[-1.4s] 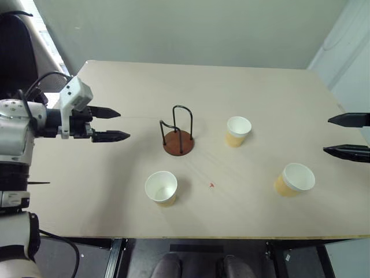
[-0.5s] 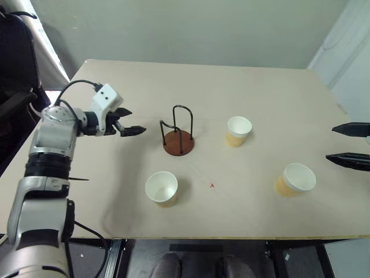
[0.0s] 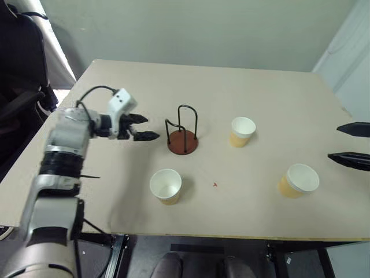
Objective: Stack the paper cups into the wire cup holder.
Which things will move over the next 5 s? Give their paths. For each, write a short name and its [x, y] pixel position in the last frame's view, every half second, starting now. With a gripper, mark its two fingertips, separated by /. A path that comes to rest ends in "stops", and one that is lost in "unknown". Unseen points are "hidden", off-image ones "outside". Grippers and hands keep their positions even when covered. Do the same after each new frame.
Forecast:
wire cup holder with wooden base: [178, 134] [180, 132] [181, 130] [199, 140] [216, 180] [222, 185] [220, 184] stops
yellow and white paper cup: [297, 180] [297, 180] [297, 180] [297, 180] [297, 180] [297, 180] [297, 180] [297, 180] [297, 180] [290, 177] [256, 160]
left gripper: [149, 120]/[160, 136] [160, 120]/[166, 129] [172, 119]/[173, 123] [196, 125]/[194, 128] [218, 162]/[217, 165] [227, 165]/[226, 168] [223, 158]/[220, 172] [209, 151]/[204, 173] [171, 131]/[170, 155] [158, 143]/[157, 170] [154, 142]/[155, 168]
right gripper: [336, 129]/[327, 155] [337, 130]/[328, 157] [338, 131]/[328, 158] [339, 131]/[328, 158] [335, 135]/[325, 162] [316, 152]/[311, 183] [306, 160]/[303, 191] [305, 168]/[301, 196] [301, 175]/[297, 199] [287, 176]/[285, 192] [263, 160]/[259, 175]

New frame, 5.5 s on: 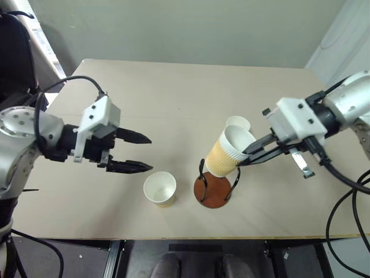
yellow and white paper cup: [230, 151] [224, 166] [220, 178] stops
yellow and white paper cup: [239, 131] [239, 131] [239, 131] [239, 131] [239, 131] [244, 116] [232, 135] [224, 158] [219, 167] [220, 173] [221, 174]
left gripper: [151, 142]/[153, 168] [153, 143]/[155, 169] [151, 139]/[153, 164] [160, 142]/[162, 167] [161, 148]/[164, 173] [165, 146]/[167, 172] [168, 146]/[171, 172] [169, 150]/[171, 175] [168, 150]/[171, 175] [165, 151]/[166, 176] [167, 162]/[165, 184]
right gripper: [243, 152]/[236, 165] [231, 153]/[237, 175] [232, 136]/[244, 167] [240, 121]/[246, 146] [235, 130]/[240, 150] [253, 117]/[250, 131] [245, 137]/[241, 148] [234, 162]/[234, 170] [227, 164]/[235, 176] [242, 132]/[255, 165] [267, 123]/[285, 169]

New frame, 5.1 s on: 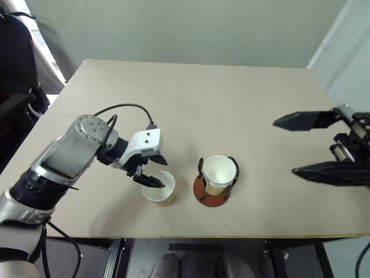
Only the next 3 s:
yellow and white paper cup: [161, 188] [156, 187] [173, 135] [213, 144] [217, 153] [220, 158] [225, 170]
left gripper: [168, 164]/[165, 186] [168, 174]/[166, 180] [184, 123]/[182, 127] [228, 133]/[227, 138] [234, 141]/[229, 150] [238, 145]/[229, 158] [246, 142]/[229, 166]
right gripper: [273, 123]/[291, 170] [275, 152]/[278, 193] [279, 151]/[281, 193] [277, 150]/[277, 192] [275, 154]/[274, 195] [273, 157]/[271, 198] [272, 159]/[269, 200]

